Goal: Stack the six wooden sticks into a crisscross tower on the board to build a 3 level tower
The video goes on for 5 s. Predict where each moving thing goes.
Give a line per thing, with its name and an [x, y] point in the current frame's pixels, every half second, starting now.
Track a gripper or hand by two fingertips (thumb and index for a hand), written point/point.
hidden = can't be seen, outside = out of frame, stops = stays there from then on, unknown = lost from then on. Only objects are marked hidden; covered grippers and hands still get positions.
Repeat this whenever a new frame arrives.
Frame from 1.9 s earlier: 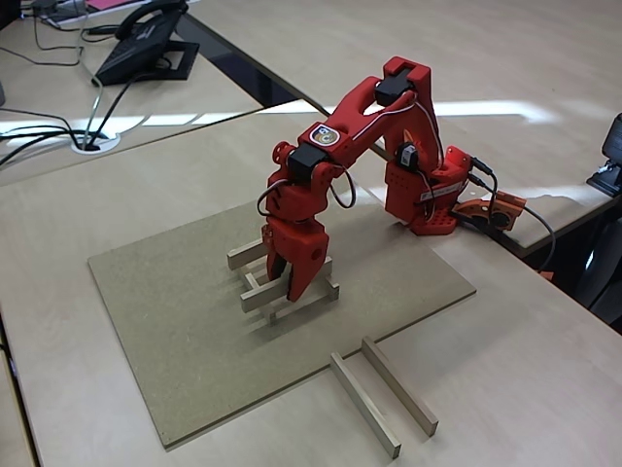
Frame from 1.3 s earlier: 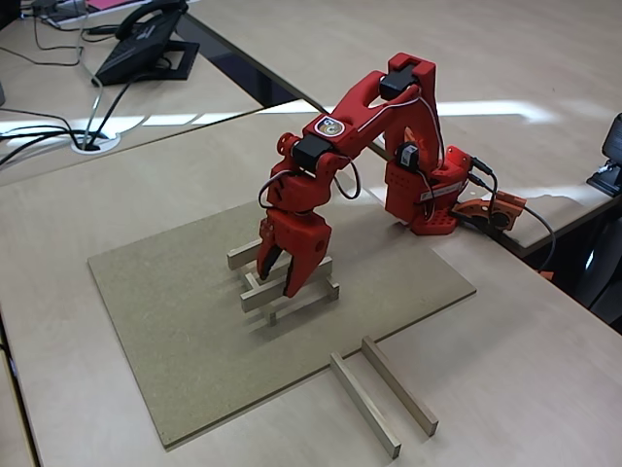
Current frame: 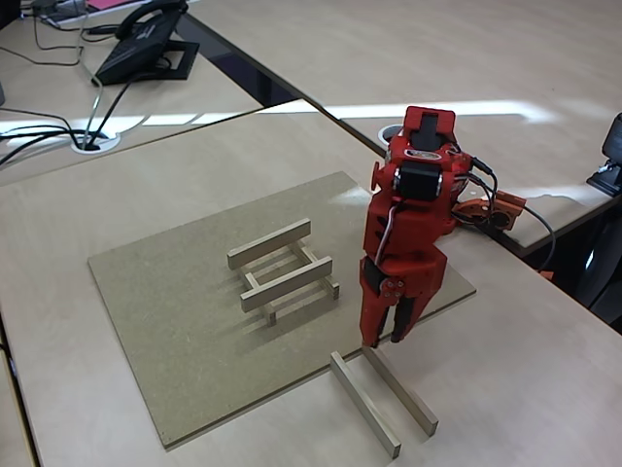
wooden stick: [399, 385] [399, 385] [399, 385] [399, 385] [401, 384] [394, 365] [355, 302] [298, 248] [262, 246] [257, 258] [256, 261]
gripper: [394, 341]/[380, 344] [405, 360]/[384, 366] [412, 370]/[391, 376] [410, 384]/[388, 390] [406, 388]/[403, 389] [400, 376]/[398, 376] [363, 302]/[362, 302] [296, 247]/[295, 247] [269, 251]/[268, 252] [266, 259]/[265, 260] [266, 263]/[258, 266]

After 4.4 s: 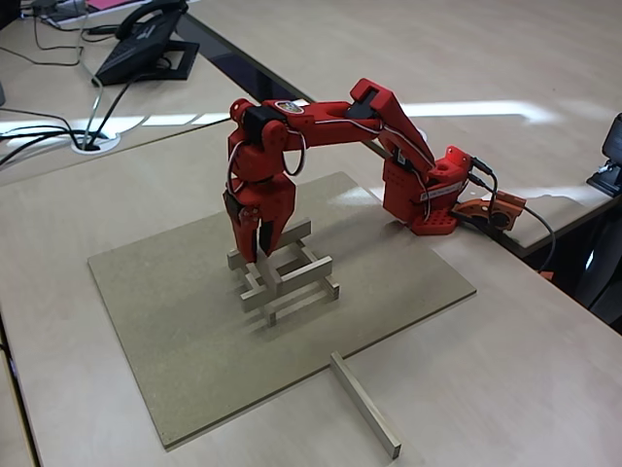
gripper: [265, 258]/[264, 258] [266, 263]/[262, 264] [268, 264]/[245, 272] [287, 249]/[260, 255] [334, 300]/[306, 309] [363, 349]/[336, 360] [373, 375]/[346, 386] [377, 385]/[353, 394] [380, 388]/[370, 392] [381, 388]/[372, 391] [380, 391]/[356, 400]

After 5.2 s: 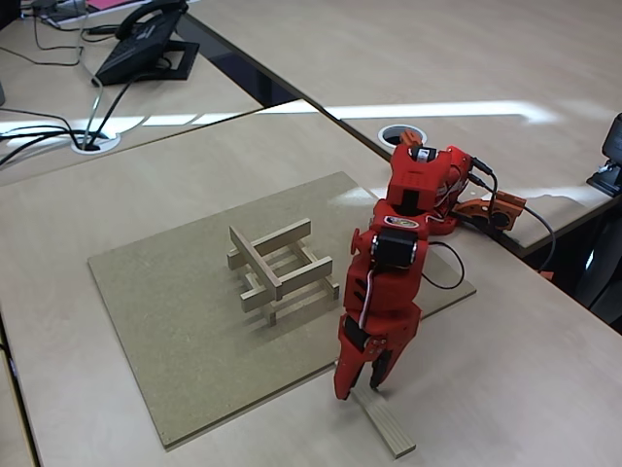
wooden stick: [375, 406] [375, 406] [375, 402] [371, 402] [371, 402] [371, 402] [371, 402] [371, 402] [372, 402] [367, 383] [353, 335]
human hand: outside outside [400, 429]/[375, 430] [407, 423]/[389, 439] outside outside outside outside outside outside outside
gripper: [375, 386]/[352, 395] [367, 331]/[344, 338] [353, 313]/[329, 318] [352, 311]/[329, 316] [354, 311]/[330, 316] [369, 331]/[345, 337] [382, 360]/[356, 368] [383, 376]/[356, 386] [382, 387]/[356, 398] [380, 390]/[378, 391] [378, 364]/[376, 364]

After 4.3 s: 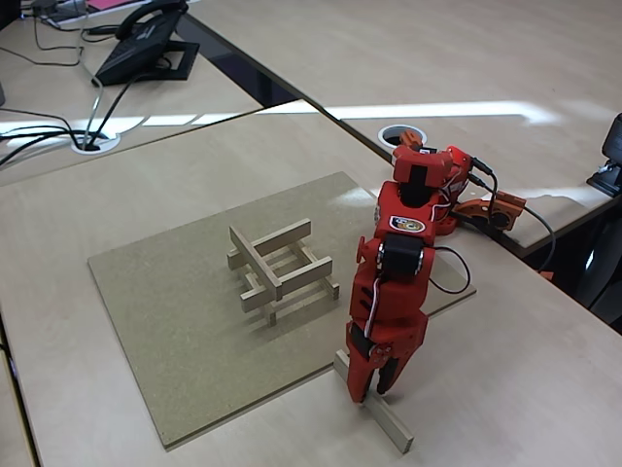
wooden stick: [373, 402] [359, 354] [344, 306] [329, 259] [322, 254] [314, 248] stops
gripper: [381, 391]/[365, 397] [376, 380]/[375, 380] [363, 314]/[362, 314] [335, 252]/[334, 252] [318, 233]/[317, 233] [316, 234]/[315, 234] [317, 242]/[315, 243] [319, 247]/[310, 249] [322, 245]/[295, 252] [325, 212]/[313, 210] [300, 195]/[298, 192]

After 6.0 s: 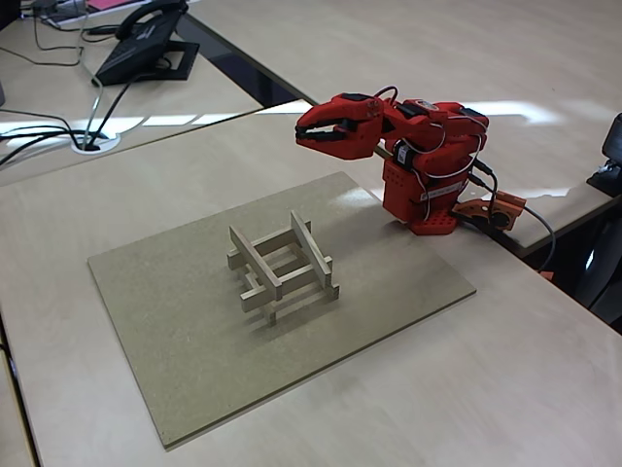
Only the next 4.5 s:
gripper: [295, 145]/[295, 145] [307, 87]/[307, 87] outside outside stops

